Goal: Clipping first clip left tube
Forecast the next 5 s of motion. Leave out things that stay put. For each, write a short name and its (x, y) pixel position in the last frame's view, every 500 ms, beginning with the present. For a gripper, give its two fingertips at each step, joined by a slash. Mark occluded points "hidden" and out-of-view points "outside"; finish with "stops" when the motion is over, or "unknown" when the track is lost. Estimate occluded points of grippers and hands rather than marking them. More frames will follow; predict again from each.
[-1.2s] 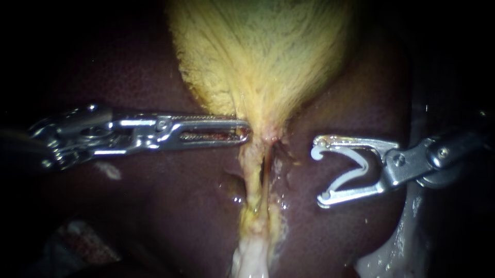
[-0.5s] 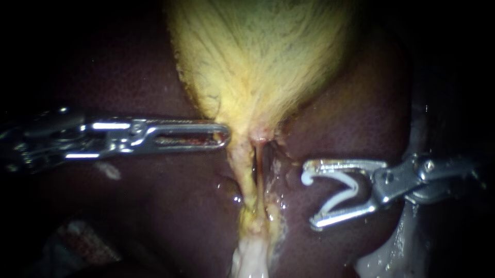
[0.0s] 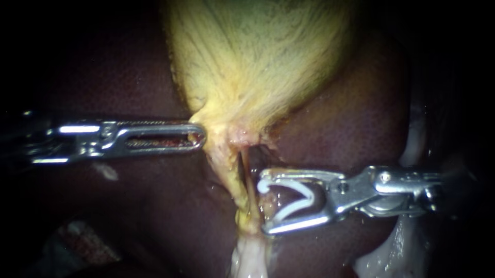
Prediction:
white surgical clip: (288, 198) (257, 196) (254, 200) (258, 191) (256, 189) (248, 193) (240, 202) (234, 214) stops
left gripper: (203, 133)/(205, 138) (203, 133)/(204, 138) (203, 134)/(205, 139) (204, 134)/(206, 140) (207, 134)/(209, 139) (212, 133)/(213, 138) (218, 131)/(220, 136) (226, 129)/(227, 134) (229, 128)/(231, 134) stops
right gripper: (261, 175)/(264, 230) (233, 171)/(234, 222) (232, 181)/(233, 226) (238, 172)/(236, 216) (237, 171)/(234, 214) (231, 176)/(226, 219) (222, 186)/(220, 228) (213, 200)/(216, 239) (217, 198)/(217, 236) (216, 202)/(218, 237) (213, 206)/(214, 236)

